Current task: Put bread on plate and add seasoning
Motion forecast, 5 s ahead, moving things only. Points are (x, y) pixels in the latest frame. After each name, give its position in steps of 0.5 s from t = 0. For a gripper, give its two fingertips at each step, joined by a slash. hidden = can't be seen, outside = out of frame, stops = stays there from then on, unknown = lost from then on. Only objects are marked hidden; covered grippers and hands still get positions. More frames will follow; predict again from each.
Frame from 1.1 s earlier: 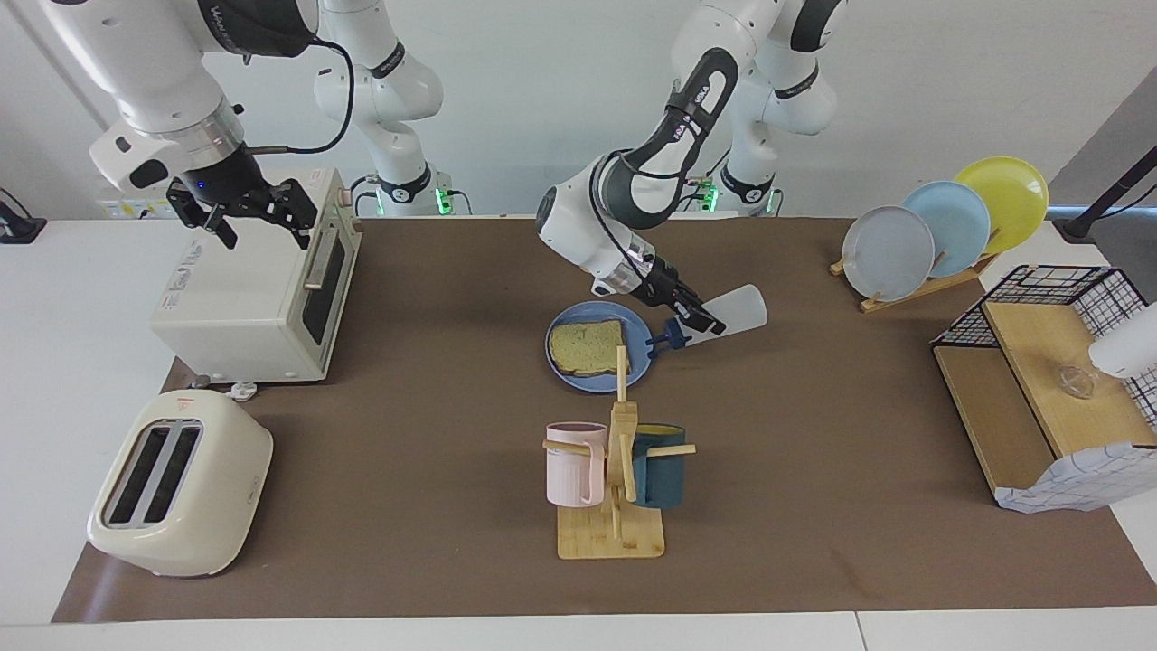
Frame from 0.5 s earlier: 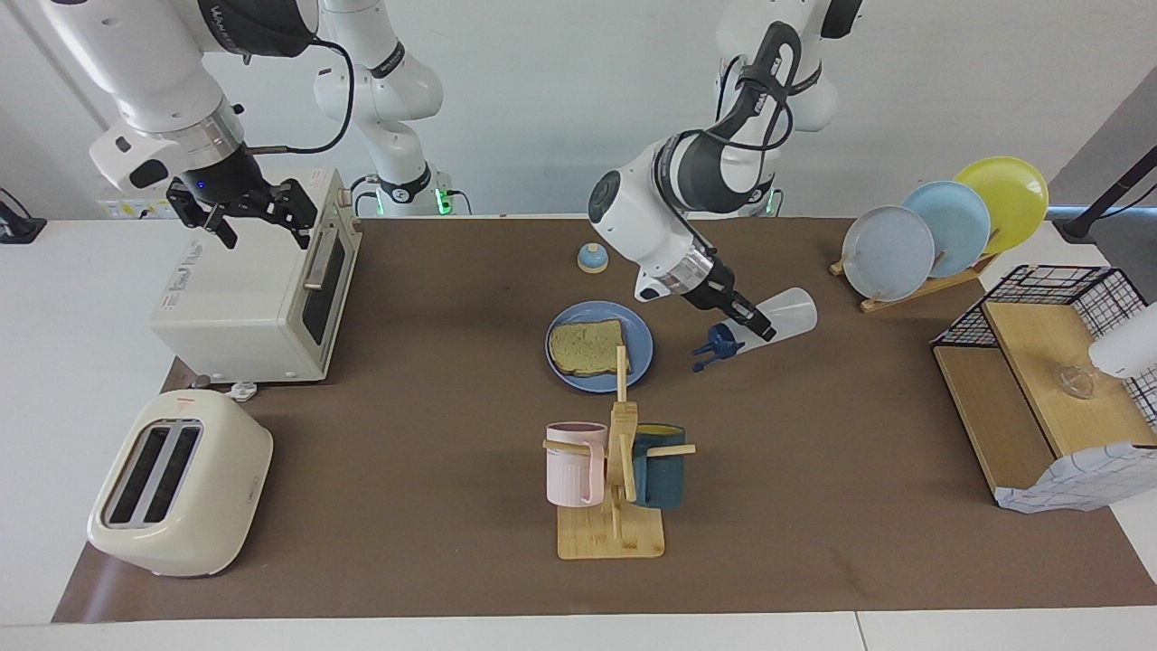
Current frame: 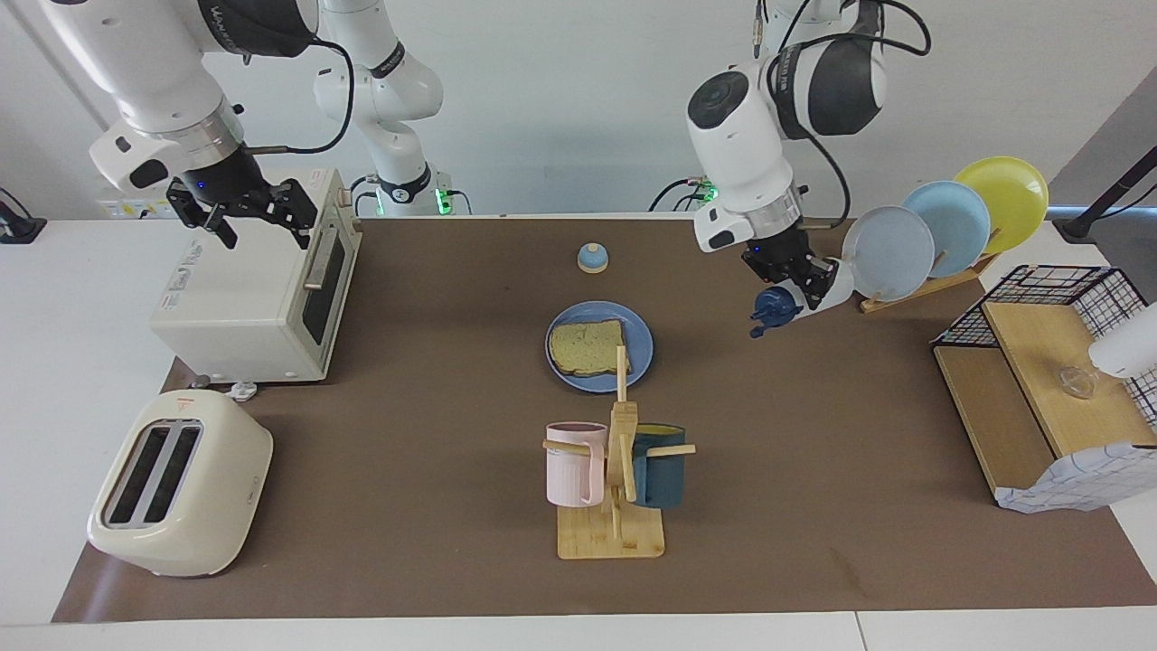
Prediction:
translucent squeeze bottle with blue cap: (804, 295) (821, 260) (830, 269) (841, 297) (834, 325) (824, 356) (813, 398) (802, 424) (785, 439) (776, 444) (773, 441)
robot's left gripper: (795, 300)/(815, 306) (811, 268)/(835, 271) (817, 276)/(843, 278) (832, 305)/(856, 307) (827, 332)/(850, 334) (819, 363)/(841, 365) (807, 407)/(828, 408) (799, 431)/(820, 433) (777, 447)/(798, 450) (771, 451)/(796, 454) (757, 440)/(813, 448)

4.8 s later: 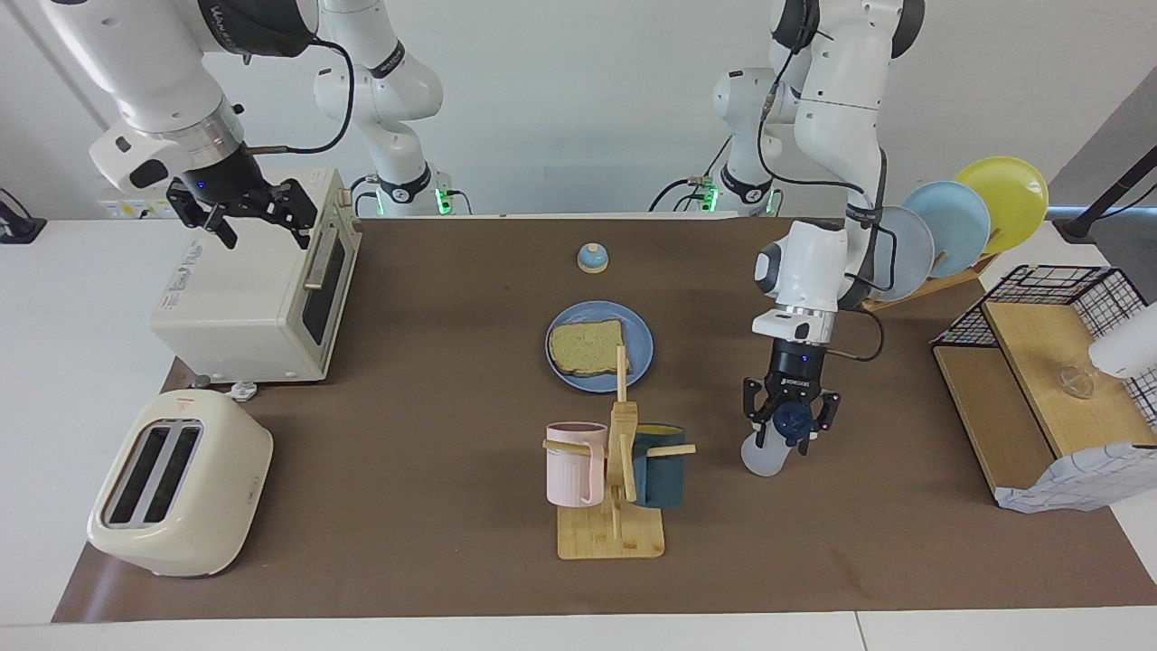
robot's left gripper: (761, 443)/(809, 451) (756, 439)/(811, 447) (753, 431)/(807, 439) (755, 407)/(810, 415) (768, 363)/(824, 371) (783, 317)/(843, 325) (814, 269)/(876, 276) (838, 234)/(899, 238) (862, 204)/(922, 205) (863, 210)/(924, 212) (860, 213)/(921, 216)

